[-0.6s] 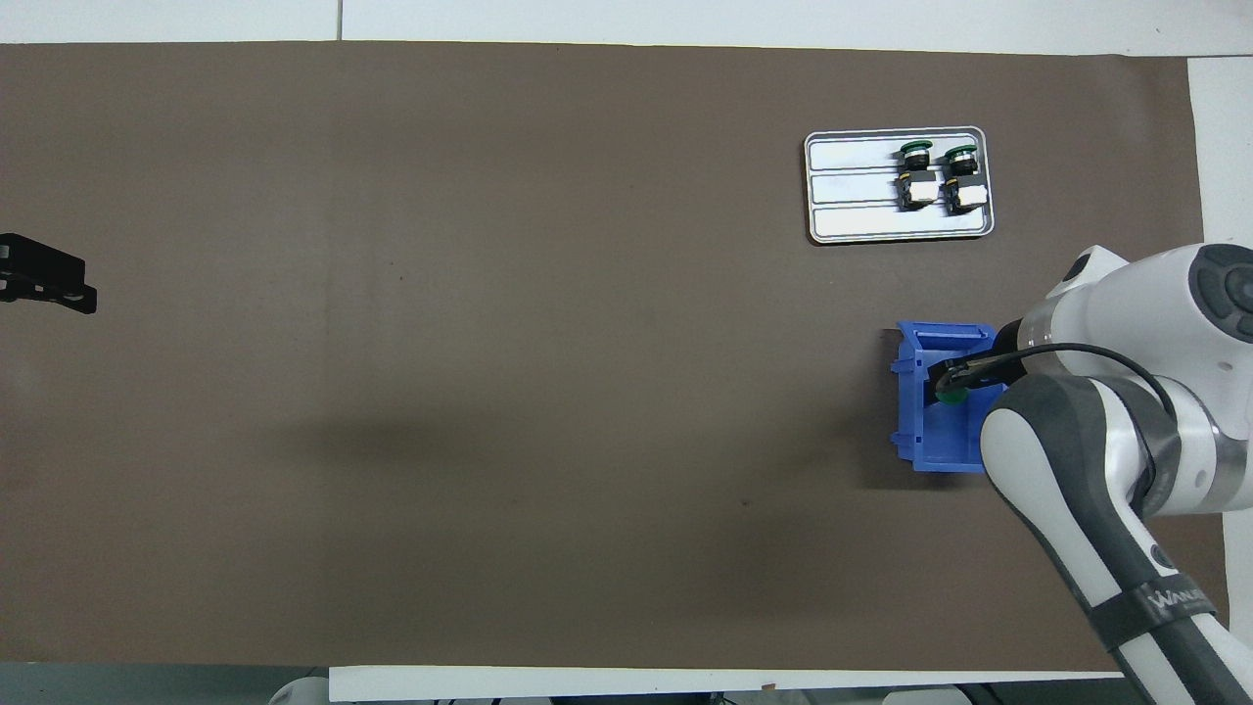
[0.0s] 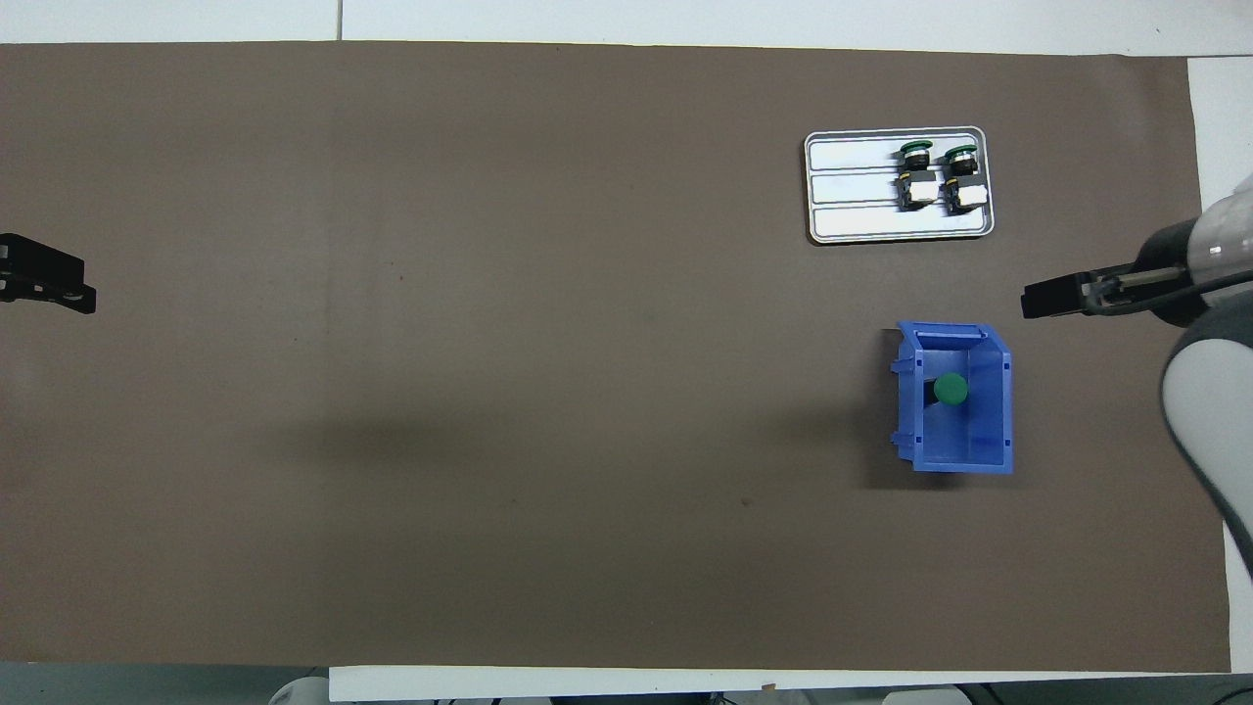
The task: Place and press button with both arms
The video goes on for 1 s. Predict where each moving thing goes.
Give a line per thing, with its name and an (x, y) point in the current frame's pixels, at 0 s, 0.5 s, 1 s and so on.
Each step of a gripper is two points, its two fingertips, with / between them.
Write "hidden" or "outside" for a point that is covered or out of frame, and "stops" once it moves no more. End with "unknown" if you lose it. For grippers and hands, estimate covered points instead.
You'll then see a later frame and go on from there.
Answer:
robot's right gripper: (1123, 295)/(1030, 306) (1221, 270)/(1115, 281) outside/(1149, 286)

